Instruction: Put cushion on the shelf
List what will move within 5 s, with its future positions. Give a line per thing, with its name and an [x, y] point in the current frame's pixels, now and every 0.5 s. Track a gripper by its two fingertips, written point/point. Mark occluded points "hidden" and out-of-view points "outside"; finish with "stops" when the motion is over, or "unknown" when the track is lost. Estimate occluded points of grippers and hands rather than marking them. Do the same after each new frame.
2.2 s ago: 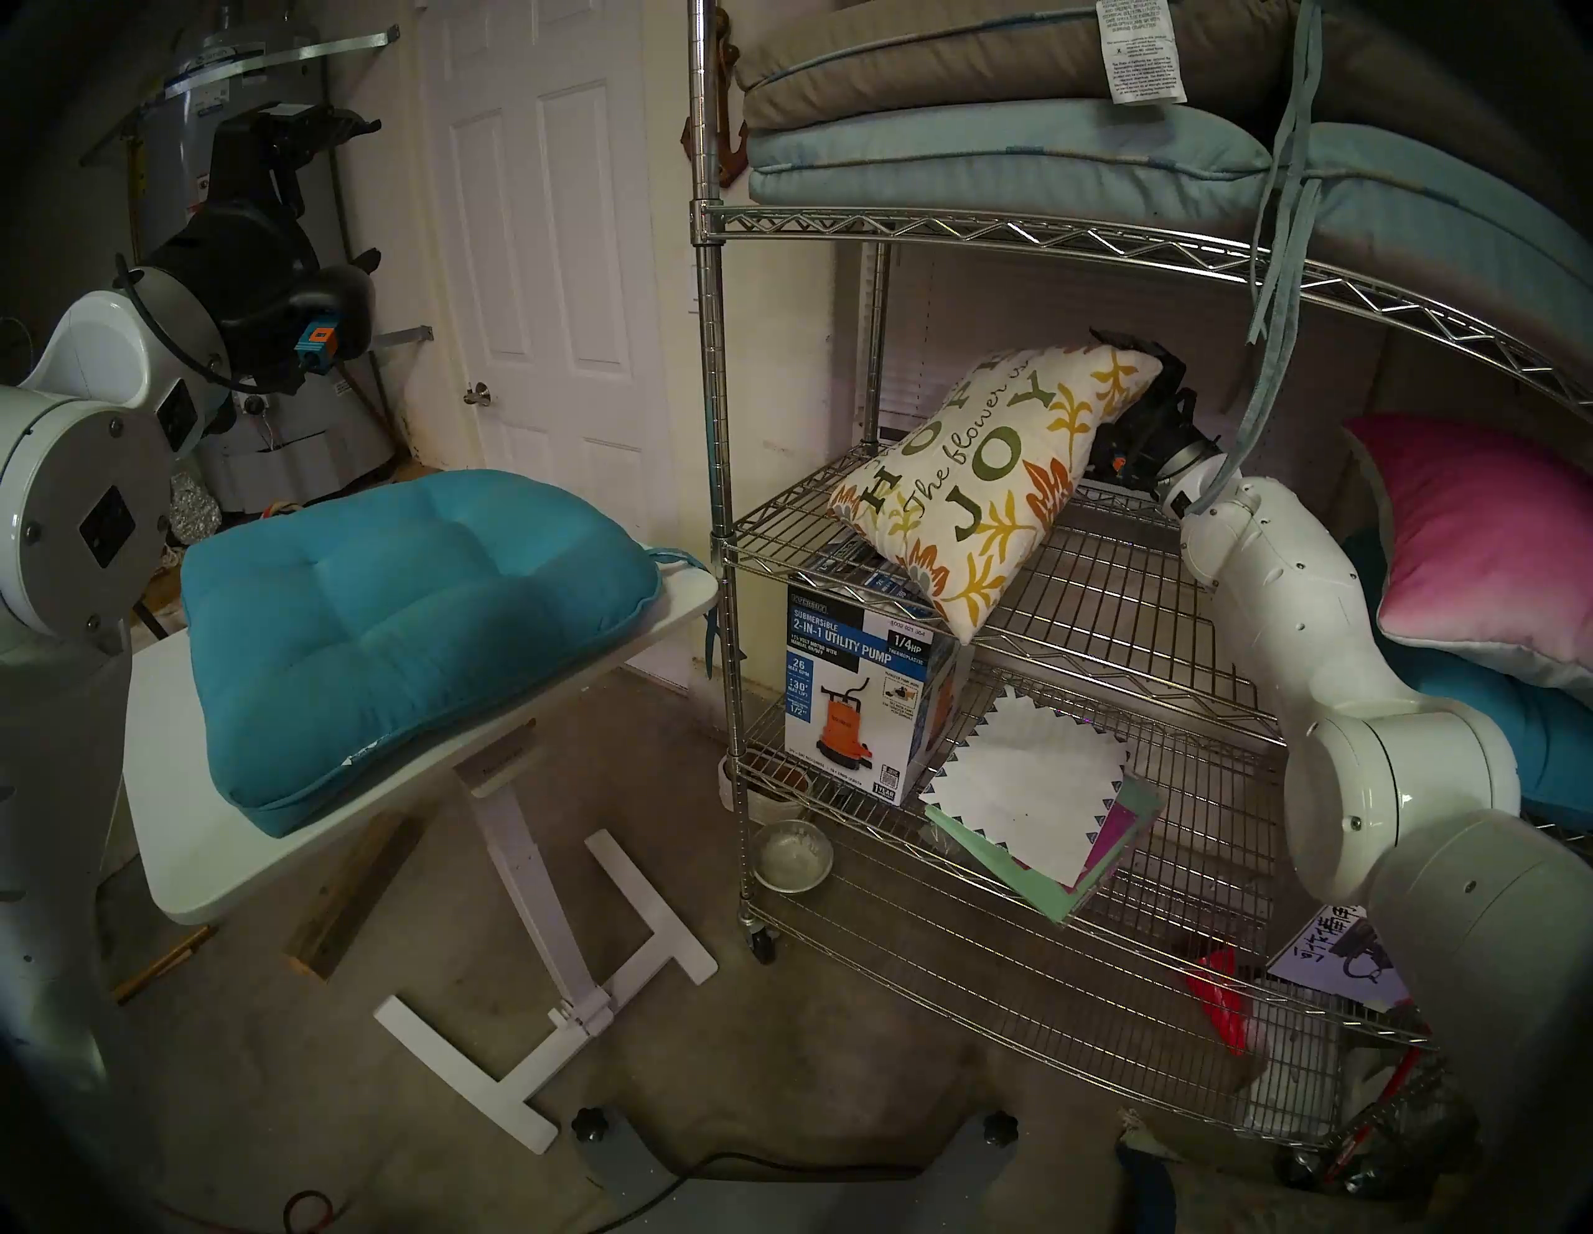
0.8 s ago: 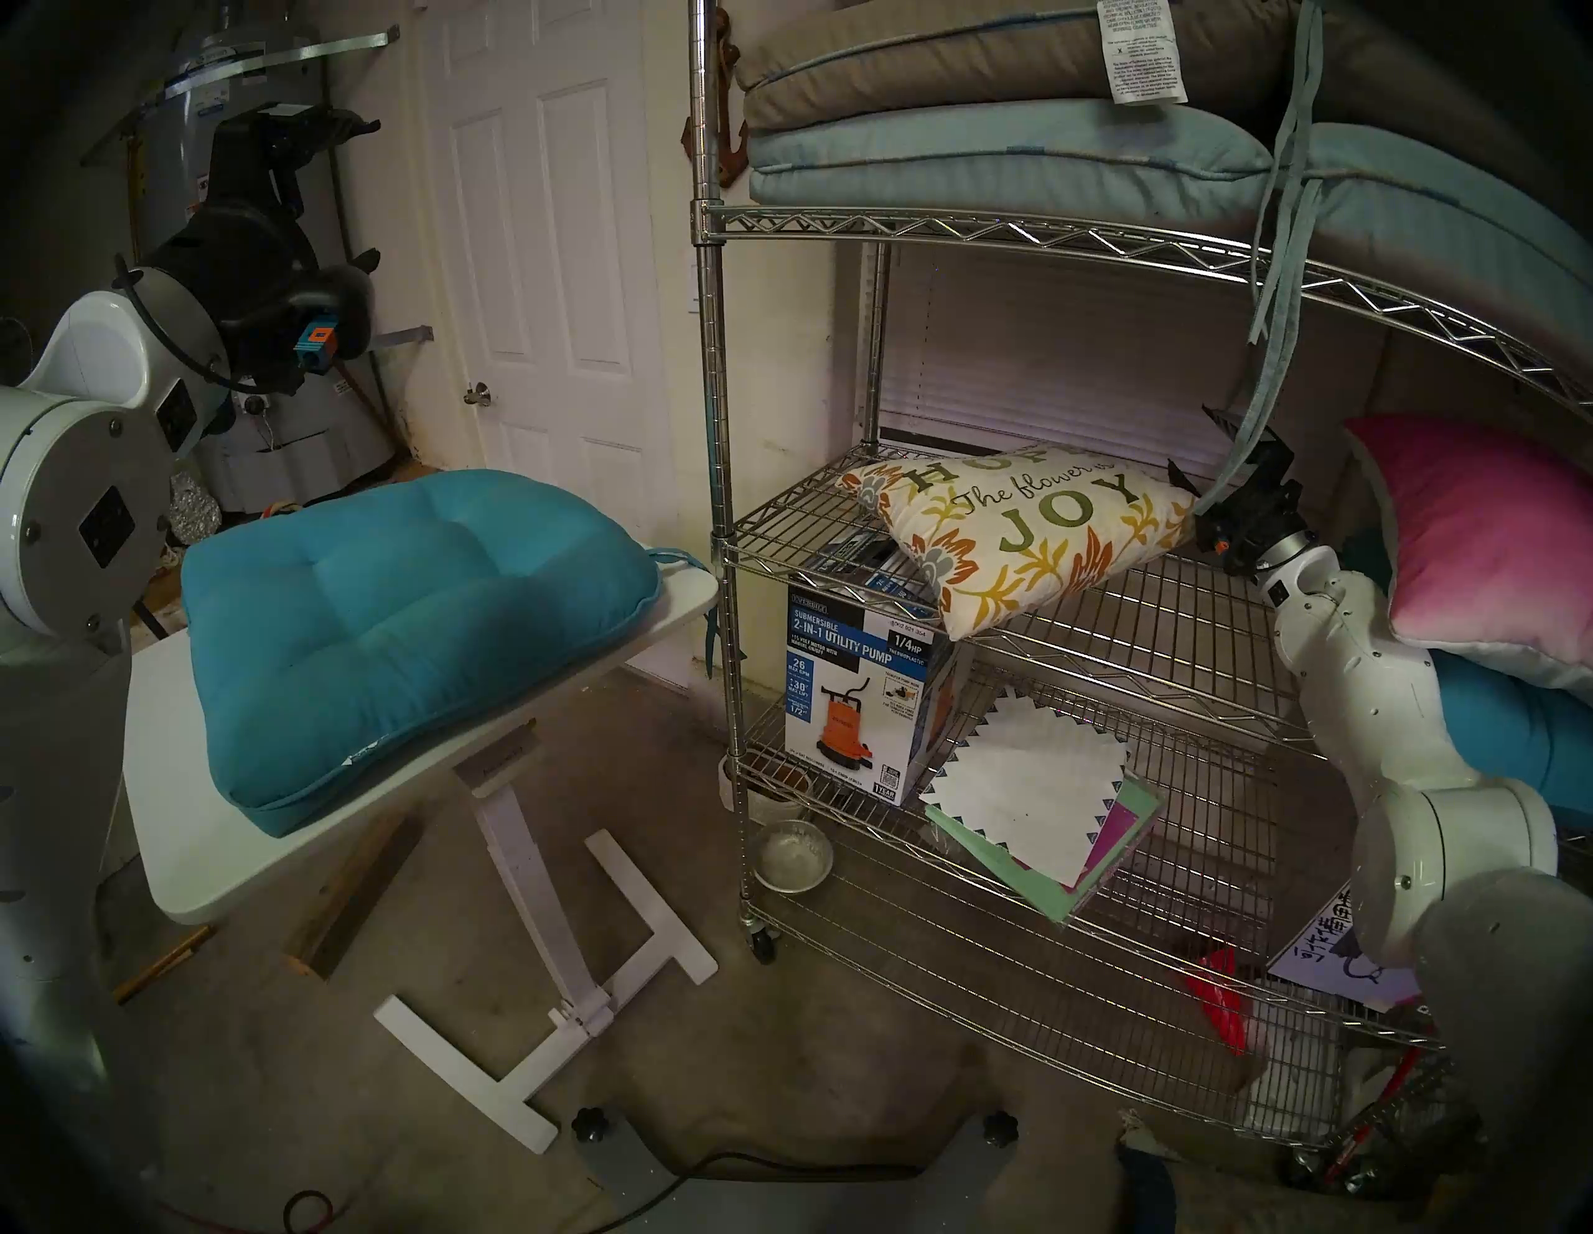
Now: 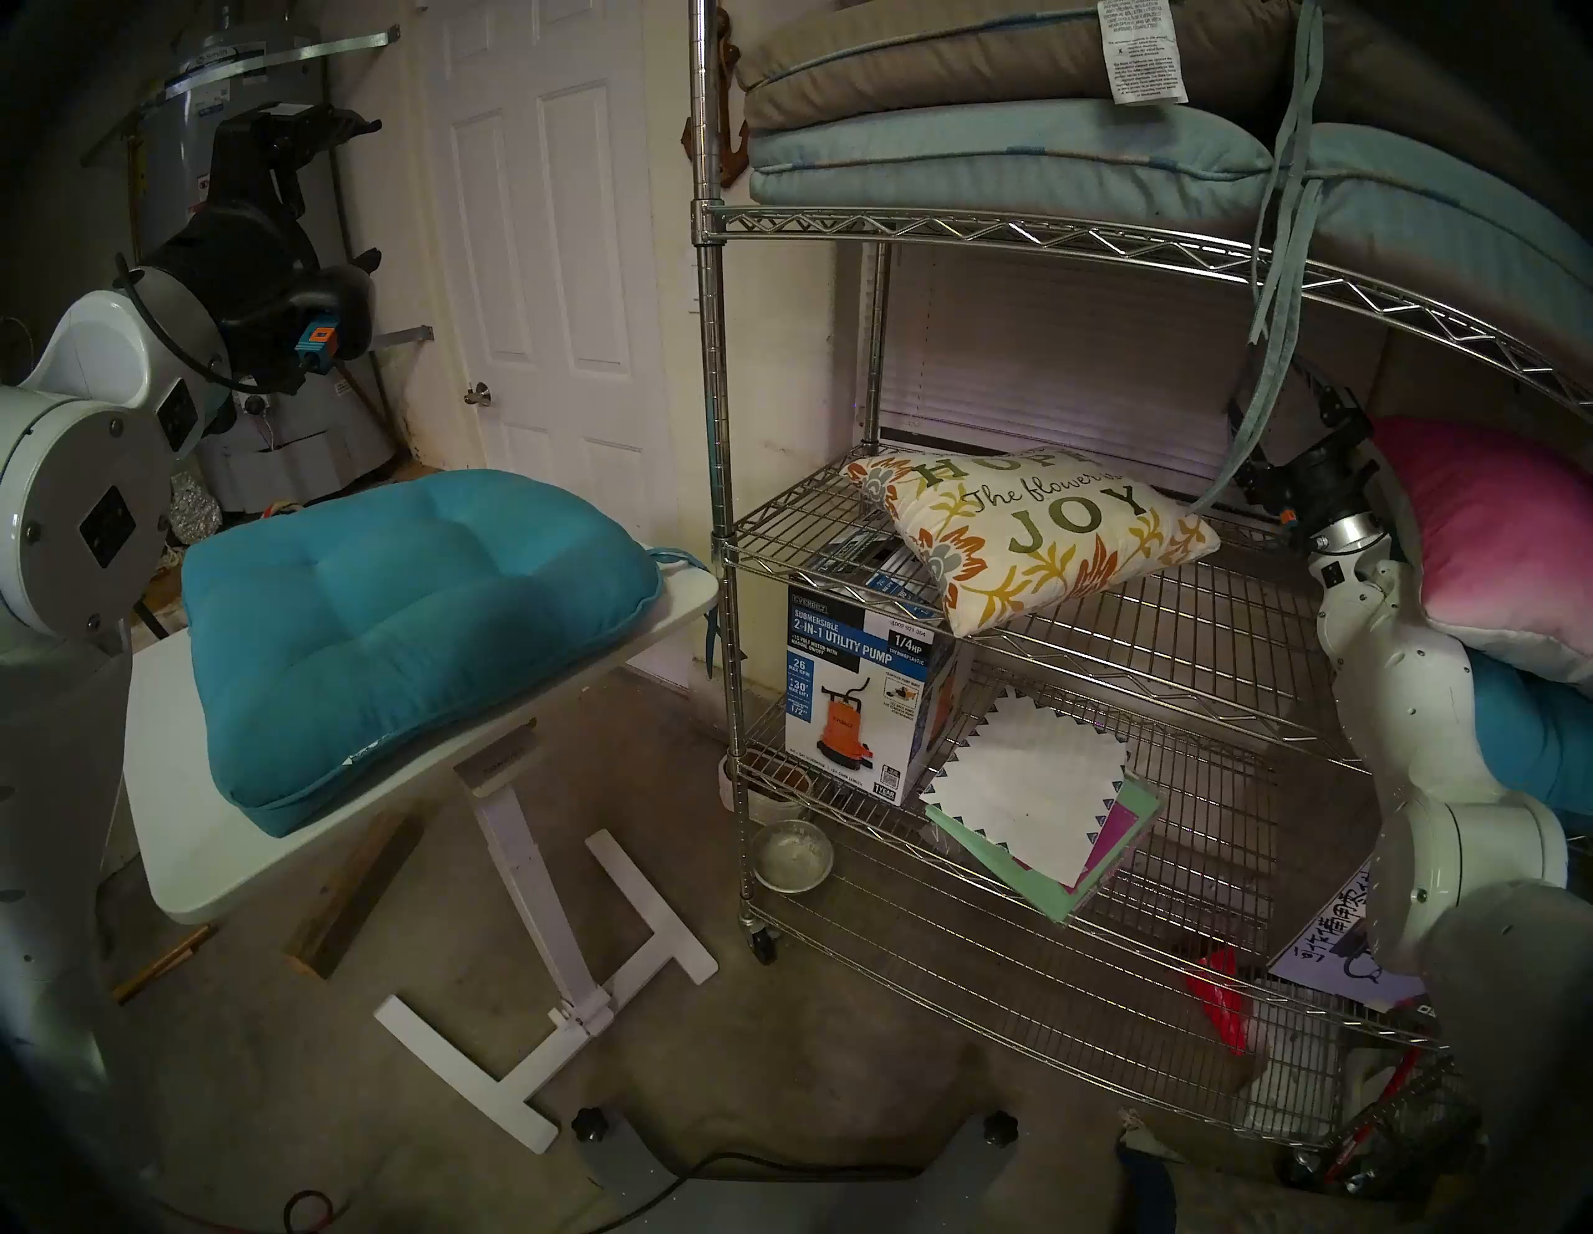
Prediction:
robot's right gripper: [1299, 351]/[1243, 396] [1270, 338]/[1198, 380] [1258, 334]/[1173, 374] [1245, 337]/[1146, 376] [1252, 346]/[1138, 385] [1233, 378]/[1105, 429] [1177, 434]/[1054, 501] [1081, 502]/[1004, 577] [996, 538]/[994, 541] [981, 544]/[980, 547] [979, 563]/[978, 566]

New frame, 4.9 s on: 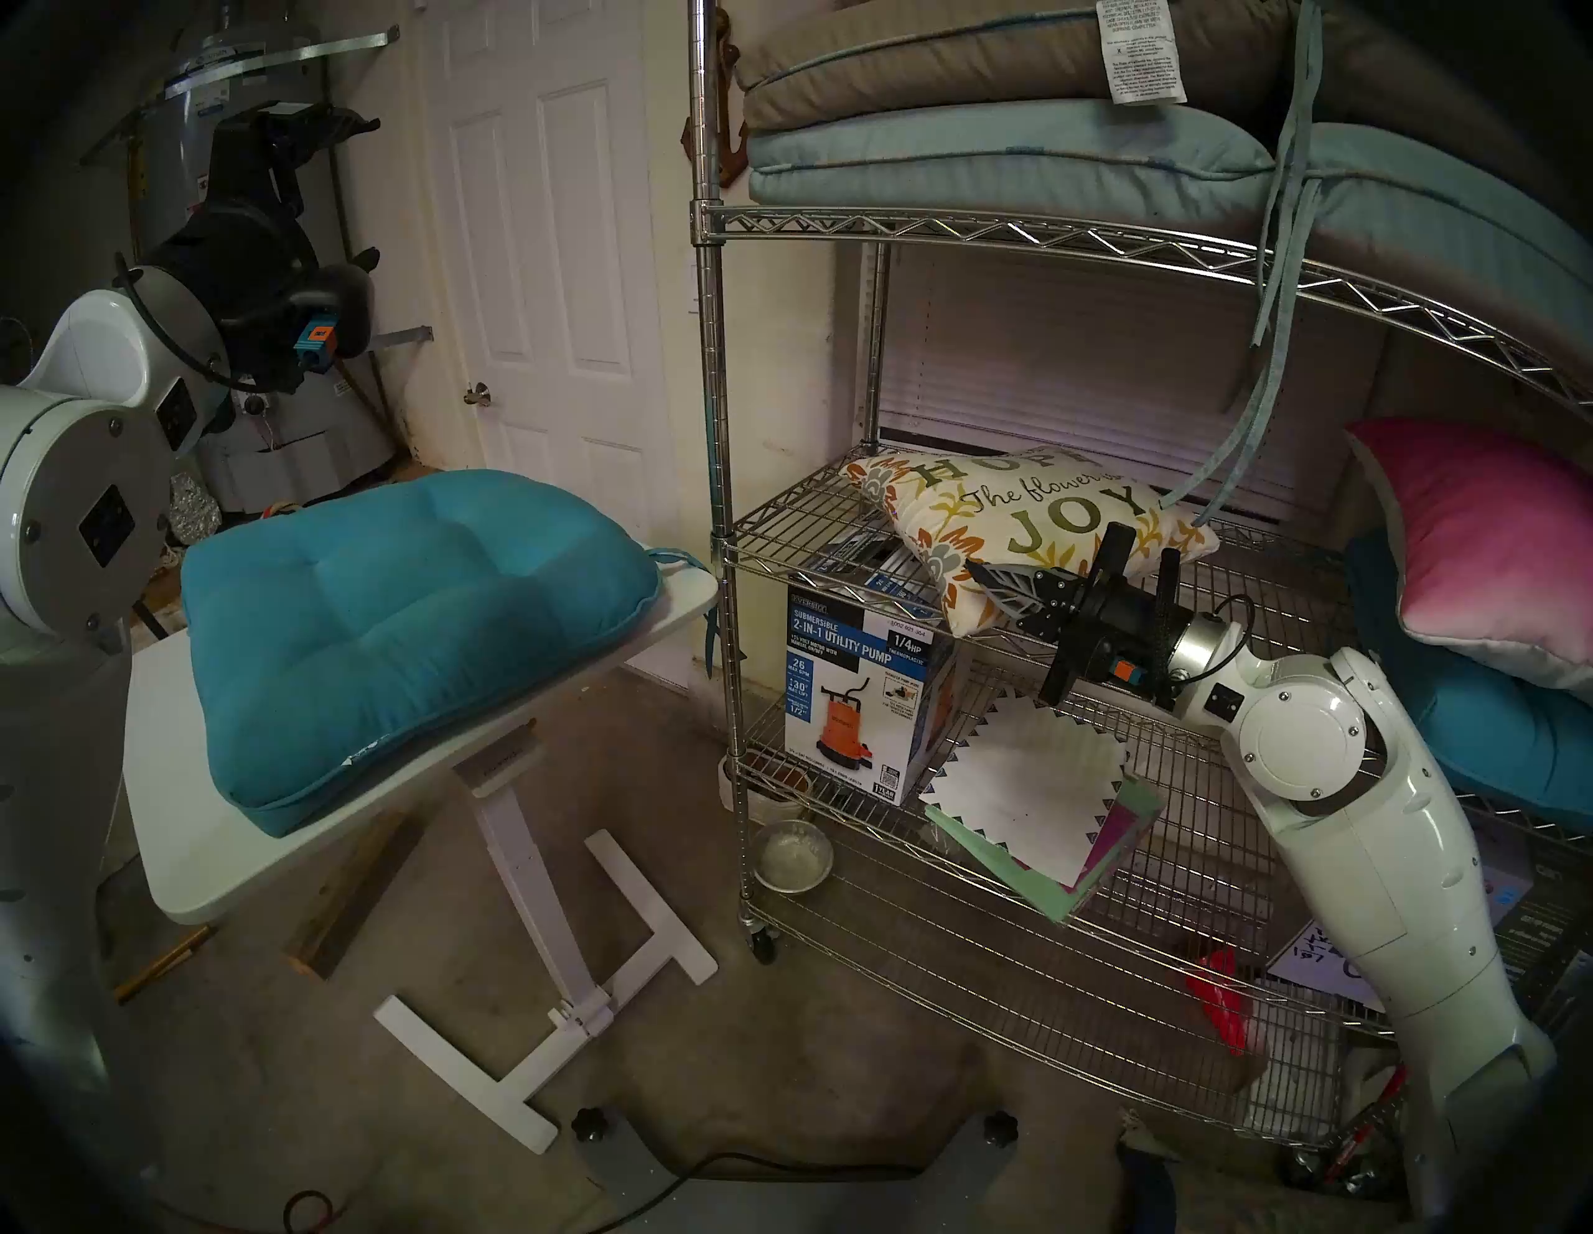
robot's right gripper: [977, 565]/[976, 568] [986, 574]/[985, 577] [987, 594]/[986, 597] [979, 626]/[979, 629] [962, 622]/[961, 625] [943, 599]/[942, 602] [913, 587]/[913, 589] [911, 550]/[910, 553] [875, 531]/[874, 534] [884, 498]/[883, 500] [970, 382]/[900, 442]

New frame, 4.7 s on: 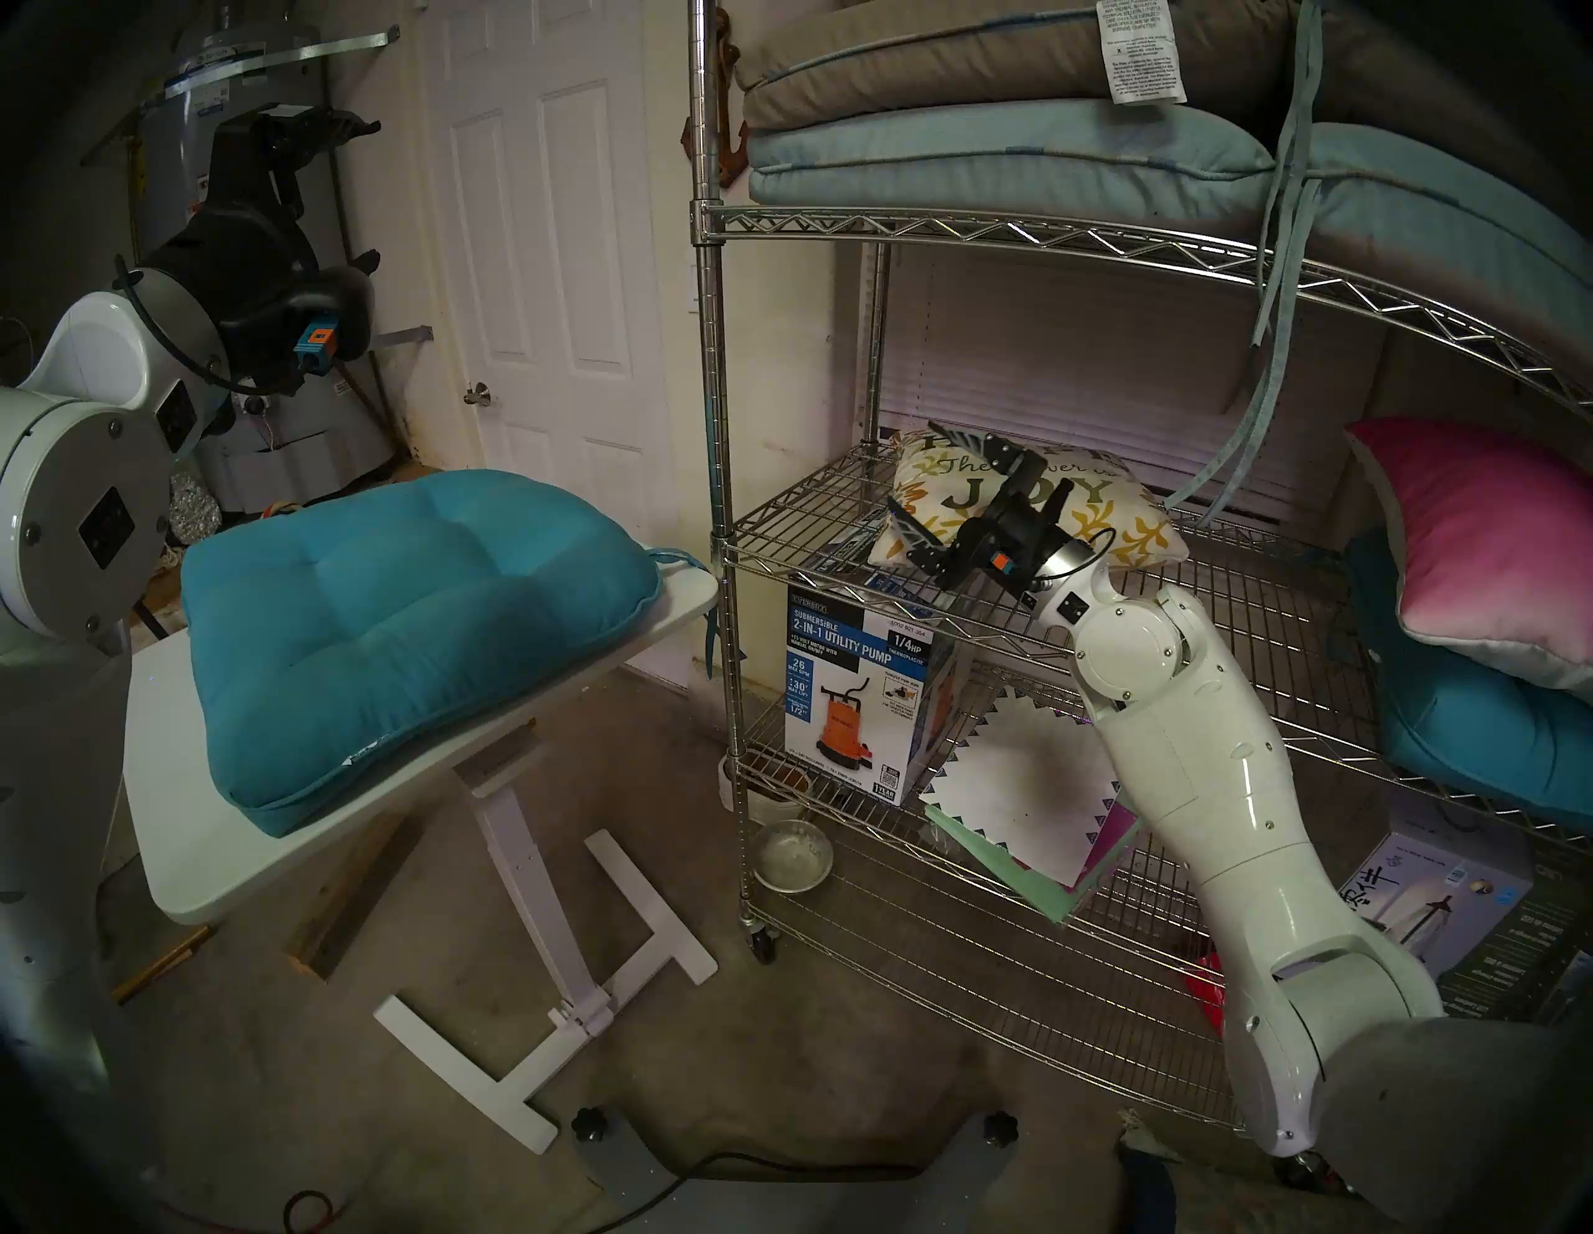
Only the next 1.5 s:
robot's right gripper: [914, 460]/[910, 465] [978, 371]/[894, 424] [1040, 389]/[933, 427] unknown

